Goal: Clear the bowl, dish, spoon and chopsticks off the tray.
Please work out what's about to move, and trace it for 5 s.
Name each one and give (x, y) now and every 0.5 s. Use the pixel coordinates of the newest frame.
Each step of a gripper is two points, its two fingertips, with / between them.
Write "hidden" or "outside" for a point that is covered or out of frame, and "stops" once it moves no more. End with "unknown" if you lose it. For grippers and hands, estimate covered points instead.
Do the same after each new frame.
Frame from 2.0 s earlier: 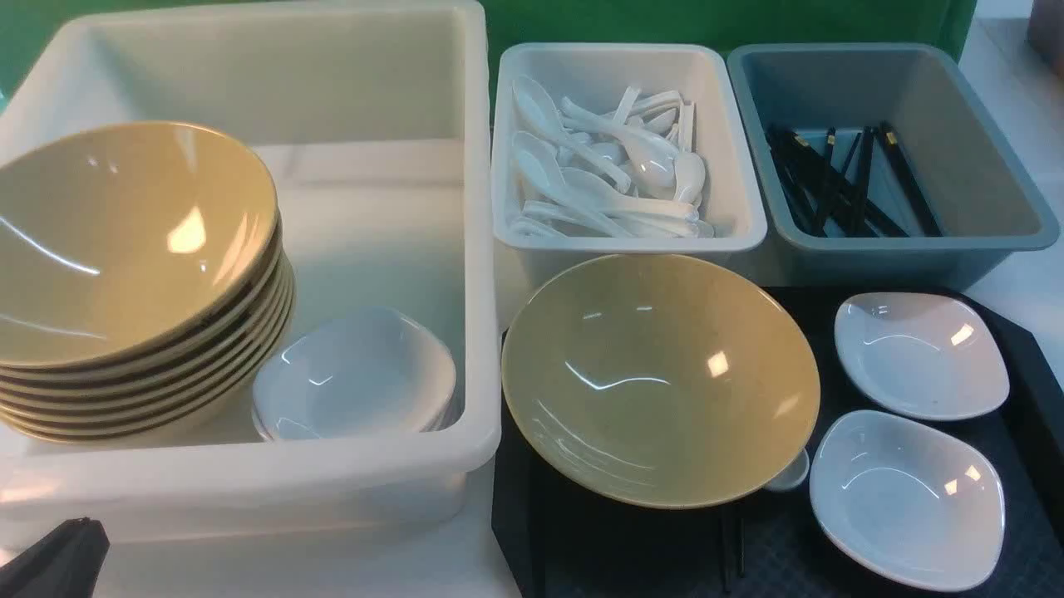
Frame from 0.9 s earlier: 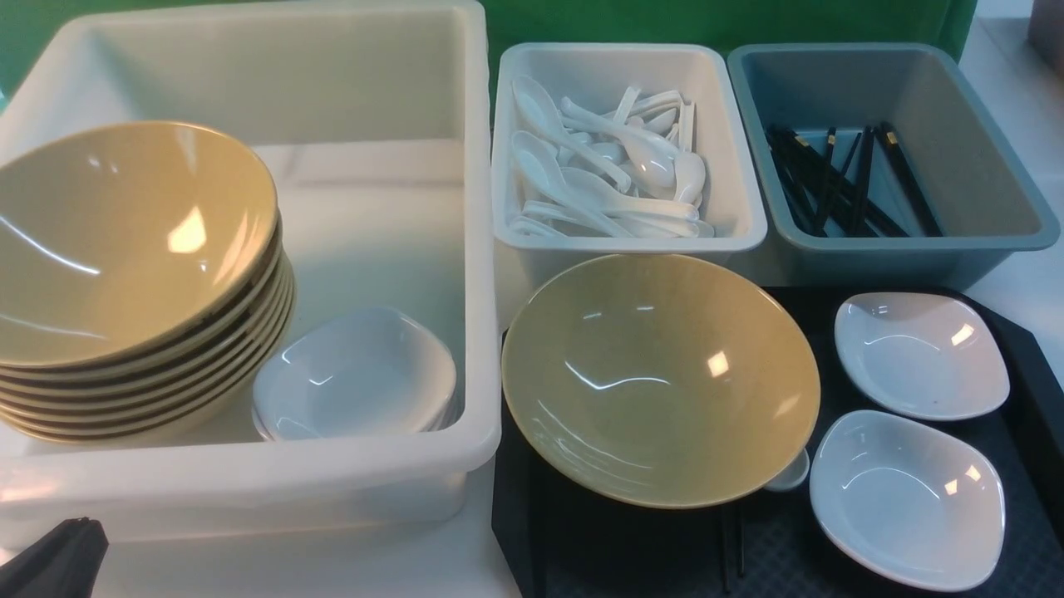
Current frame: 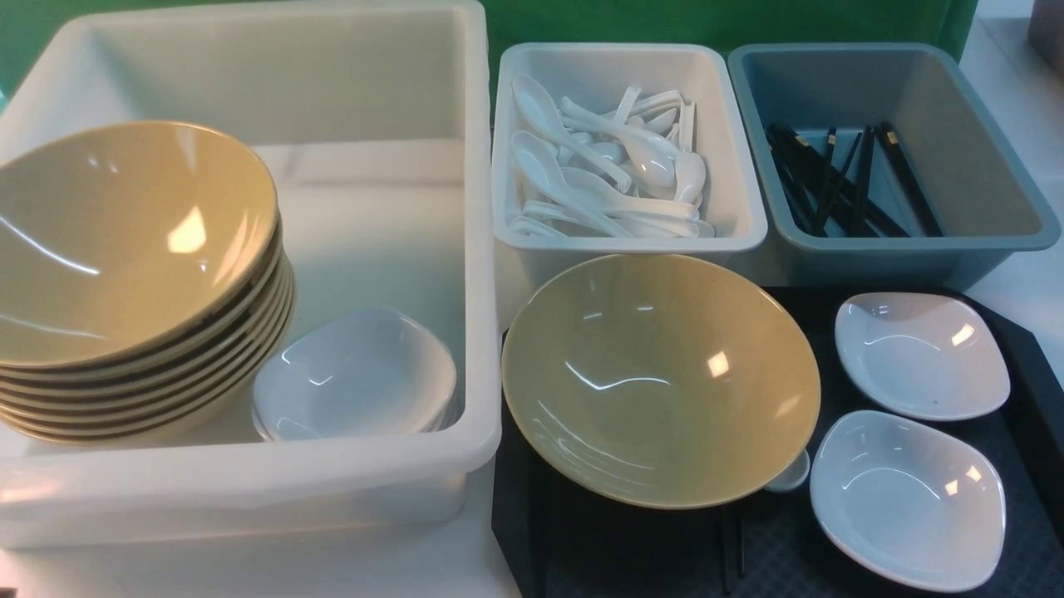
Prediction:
large tan bowl: (662, 380) (662, 380) (662, 380) (662, 380) (665, 385) (683, 410) (699, 428) (715, 433) (730, 439) (723, 329) (609, 100)
small white dish: (908, 500) (908, 500) (908, 500) (908, 500) (908, 500) (908, 500) (912, 501) (922, 504) (932, 506) (943, 507) (943, 507)
white soup spoon: (753, 414) (753, 414) (753, 414) (753, 414) (753, 414) hidden hidden hidden hidden hidden (788, 412)
black chopstick: (718, 455) (718, 455) (718, 455) (718, 455) (721, 455) (734, 455) (742, 455) hidden hidden (763, 455) (763, 455)
black chopstick: (731, 442) (731, 442) (731, 442) (731, 442) (733, 442) (743, 443) (748, 444) hidden hidden (768, 445) (768, 445)
robot's left gripper: outside outside (182, 142)/(186, 143) (668, 266)/(671, 268) (733, 393)/(735, 395) (809, 502)/(811, 504) (668, 311)/(681, 326) (584, 309)/(619, 341) (621, 342)/(630, 350) (688, 219)/(689, 221) outside

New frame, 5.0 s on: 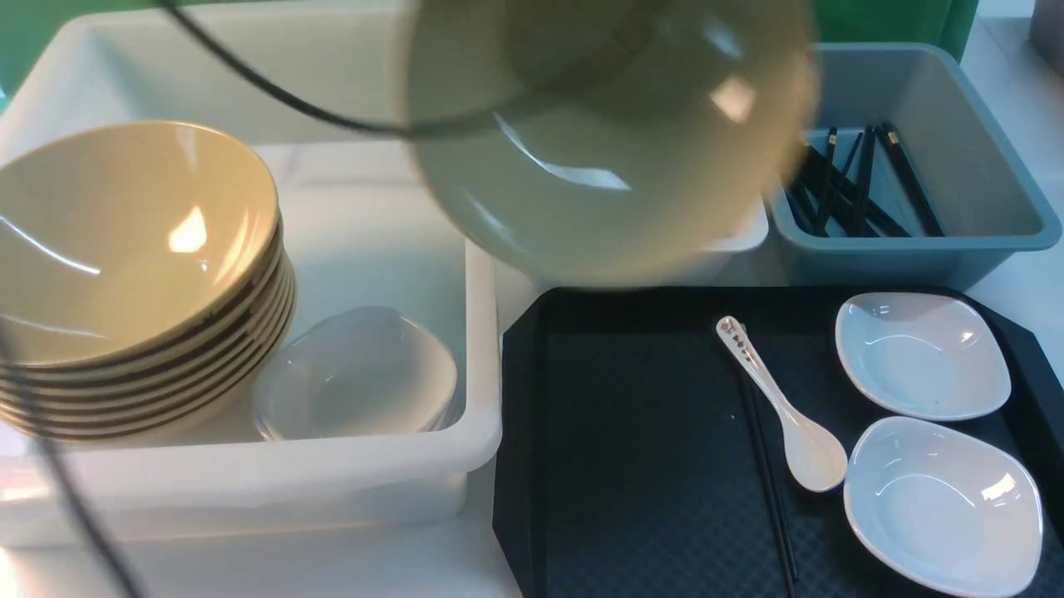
large tan bowl: (609, 100) (212, 122) (116, 210) (104, 232) stops
small white dish: (943, 507) (943, 507) (943, 507) (943, 507) (939, 506) (923, 502) (906, 482) (609, 292) (408, 307) (356, 373) (354, 375)
white soup spoon: (788, 412) (788, 412) (788, 412) (788, 412) (787, 412) (782, 412) (757, 415) (780, 407) (791, 402) stops
robot's left gripper: outside outside outside outside (80, 34)/(101, 34) (83, 299)/(83, 299) (100, 395)/(100, 395) (87, 382)/(87, 382) (92, 387)/(92, 387) (103, 398)/(103, 398) (96, 389)/(96, 389)
robot's right gripper: outside outside outside outside (1029, 566)/outside (953, 538)/(1028, 548) (964, 478)/(981, 477) (813, 117)/(823, 113) (425, 264)/(436, 255) (553, 229)/(590, 184) (924, 336)/(928, 334)

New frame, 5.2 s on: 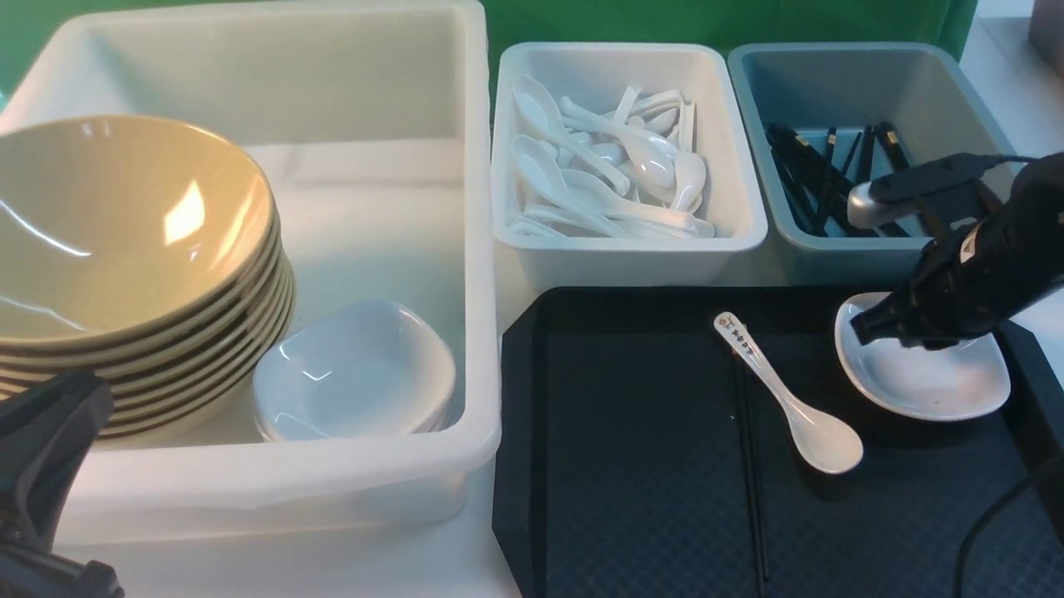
small white dish: (923, 355) (913, 359) (904, 362) (787, 300) (524, 204) (357, 343) (348, 374) stops
white soup spoon: (793, 400) (791, 402) (789, 403) (789, 403) (791, 402) (788, 402) (788, 402) (788, 402) (796, 351) hidden hidden
robot's right gripper: (904, 335)/(908, 334) (889, 366)/(908, 362) (924, 398)/(977, 394) (986, 261)/(995, 259) (552, 178)/(560, 174) (360, 275)/(406, 241) (685, 230)/(737, 200) (782, 444)/(826, 419) (820, 424)/(837, 414) outside (702, 157)/(760, 144)

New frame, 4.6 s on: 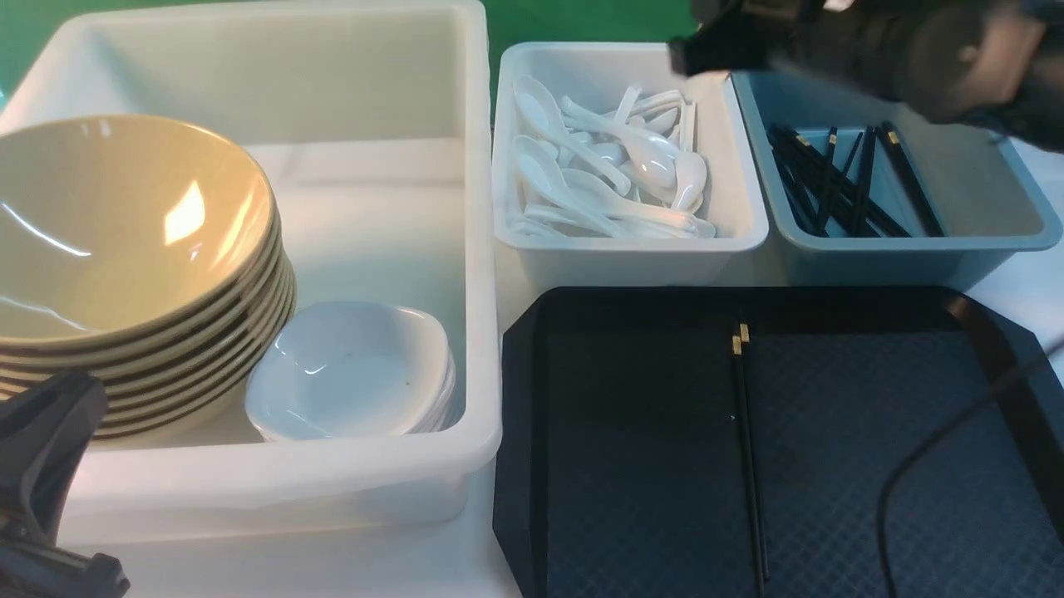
black chopstick: (748, 455) (748, 455) (766, 451) (808, 441) (831, 434) (831, 434) (827, 437) (833, 319) (846, 121) (875, 99) (908, 176)
black chopstick: (755, 445) (755, 445) (770, 441) (823, 429) (868, 422) (884, 405) (894, 401) (894, 405) stops
robot's right gripper: (694, 13)/(717, 4) (717, 227)/(775, 214) (734, 425)/(771, 411) (803, 422)/(815, 413) (869, 306)/(873, 303) (774, 412)/(819, 377) (783, 417)/(829, 387) (797, 424)/(803, 419) outside (867, 215)/(910, 195) (844, 395)/(874, 379)

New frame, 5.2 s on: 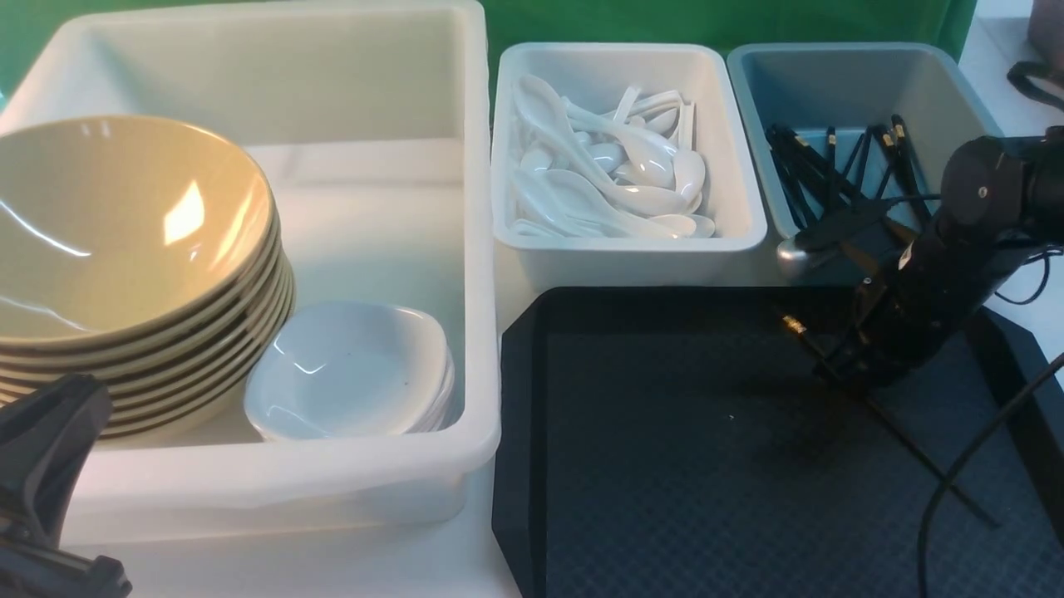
black chopstick: (885, 415) (851, 269) (849, 135) (881, 173) stops
robot's left gripper: (95, 392)/(95, 392) (93, 390)/(93, 390) (92, 388)/(92, 388) (93, 390)/(93, 390) (94, 391)/(94, 391) (97, 394)/(97, 394) (110, 409)/(110, 409) (117, 417)/(117, 417) (117, 417)/(117, 417) (126, 445)/(126, 445) (49, 497)/(49, 497)
robot's right gripper: (848, 391)/(856, 386) (818, 149)/(825, 143) outside outside outside outside outside outside stops

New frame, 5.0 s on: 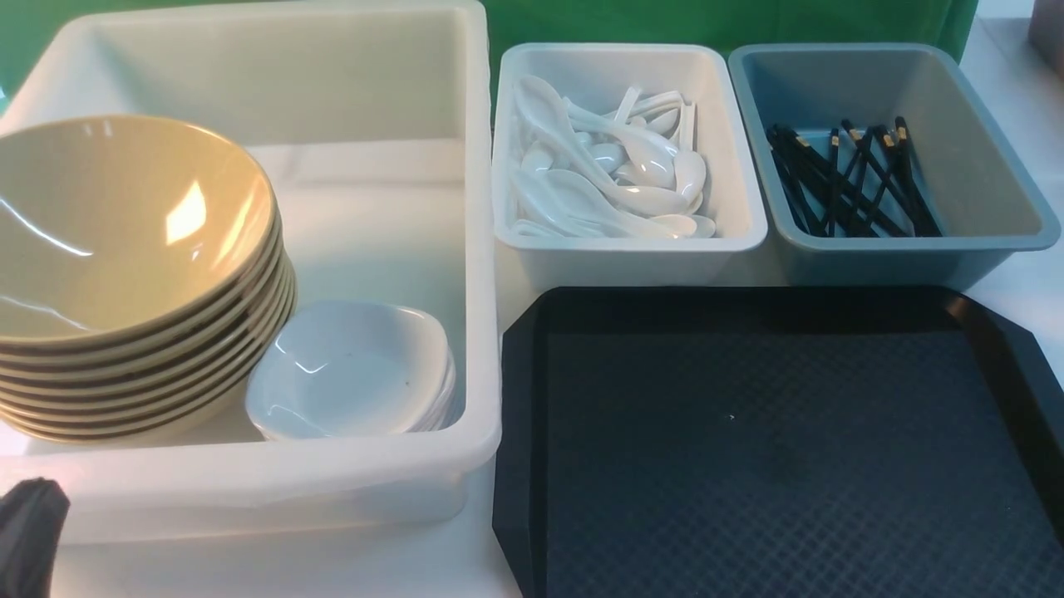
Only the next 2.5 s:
robot's left gripper: (49, 497)/(49, 497) (84, 540)/(84, 540) stops

